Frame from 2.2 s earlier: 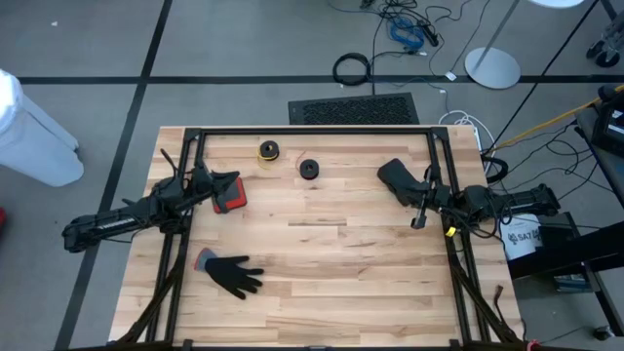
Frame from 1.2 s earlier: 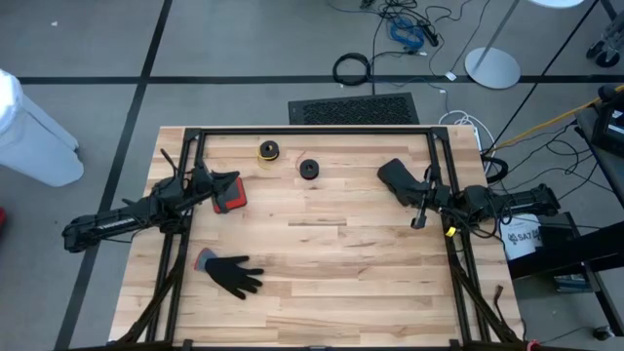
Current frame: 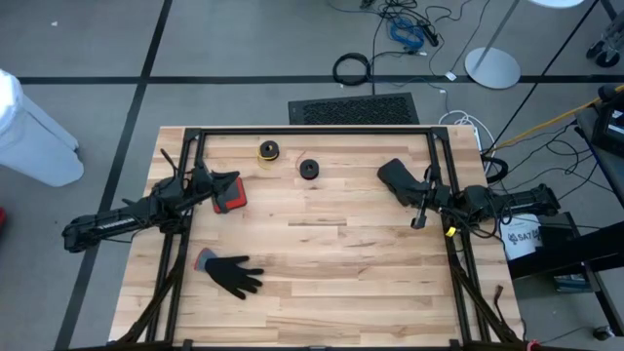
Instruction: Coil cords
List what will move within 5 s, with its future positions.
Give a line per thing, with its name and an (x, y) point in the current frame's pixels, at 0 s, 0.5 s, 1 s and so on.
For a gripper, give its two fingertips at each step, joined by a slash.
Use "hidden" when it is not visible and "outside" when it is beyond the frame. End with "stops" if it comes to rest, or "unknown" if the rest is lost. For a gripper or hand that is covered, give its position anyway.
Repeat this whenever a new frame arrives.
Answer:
robot's right gripper: (396, 187)/(396, 187) (396, 187)/(396, 187) (396, 187)/(396, 187) (396, 187)/(396, 187) (396, 187)/(396, 187) (396, 187)/(396, 187) (399, 186)/(399, 186) (415, 170)/(416, 160) (384, 194)/(386, 186) (354, 209)/(355, 203) (358, 163)/(361, 156)

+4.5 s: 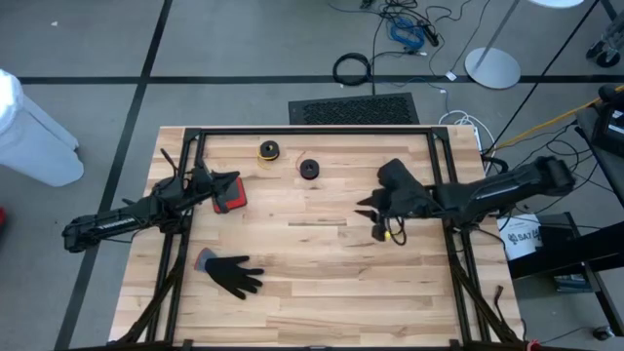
robot's left gripper: (239, 174)/(240, 174) (239, 174)/(240, 174) (239, 174)/(240, 174) (239, 174)/(240, 174) (239, 174)/(240, 174) (239, 174)/(240, 174) (239, 174)/(240, 174) (239, 174)/(240, 174) (239, 174)/(240, 174) (239, 174)/(240, 174) (222, 156)/(222, 156)
robot's right gripper: (354, 209)/(355, 203) (358, 163)/(361, 156) (342, 148)/(345, 140) (354, 166)/(357, 159) (321, 189)/(323, 183) (303, 149)/(306, 144) (287, 124)/(290, 118) (289, 125)/(292, 120) (281, 148)/(283, 144) (299, 197)/(300, 192) (319, 217)/(319, 212)

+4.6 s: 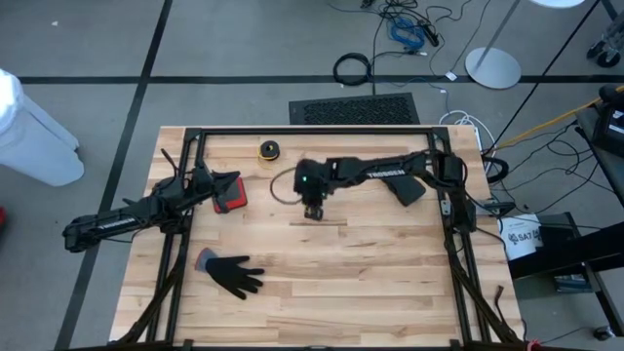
black spool of yellow wire: (268, 151) (268, 151) (268, 151) hidden hidden hidden hidden (270, 147) (271, 146) (273, 152) (276, 163)
robot's left gripper: (239, 174)/(240, 174) (218, 153)/(218, 153) (237, 155)/(237, 156) (263, 137)/(265, 141) (274, 143)/(277, 150) (277, 150)/(279, 159) (271, 152)/(273, 162) (271, 149)/(274, 157) (273, 153)/(273, 154) (275, 162)/(275, 163) (280, 170)/(280, 171)
robot's right gripper: (305, 204)/(306, 199) (320, 219)/(321, 213) (340, 218)/(341, 211) (370, 224)/(372, 217) (387, 234)/(389, 227) (396, 239)/(399, 232) stops

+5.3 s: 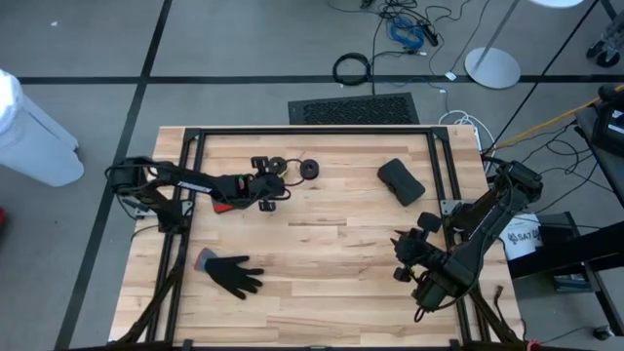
black spool of yellow wire: (277, 167) (272, 169) (272, 169) (272, 169) (272, 169) (272, 169) (270, 165) (273, 165) (282, 179) (297, 207) (311, 225)
robot's left gripper: (276, 176)/(276, 177) (277, 179)/(277, 184) (273, 170)/(275, 180) (274, 167)/(276, 177) (275, 165)/(278, 178) (275, 161)/(279, 174) (270, 158)/(276, 171) (271, 166)/(275, 177) (283, 186)/(284, 192) (298, 211)/(297, 218) (314, 225)/(312, 232)
robot's right gripper: (393, 237)/(396, 231) (392, 237)/(395, 231) (392, 237)/(395, 231) (392, 237)/(395, 231) (392, 236)/(394, 230) (391, 236)/(394, 230) (391, 236)/(394, 230) (390, 235)/(393, 229) (390, 236)/(393, 229) (386, 239)/(389, 233) (373, 243)/(376, 237)

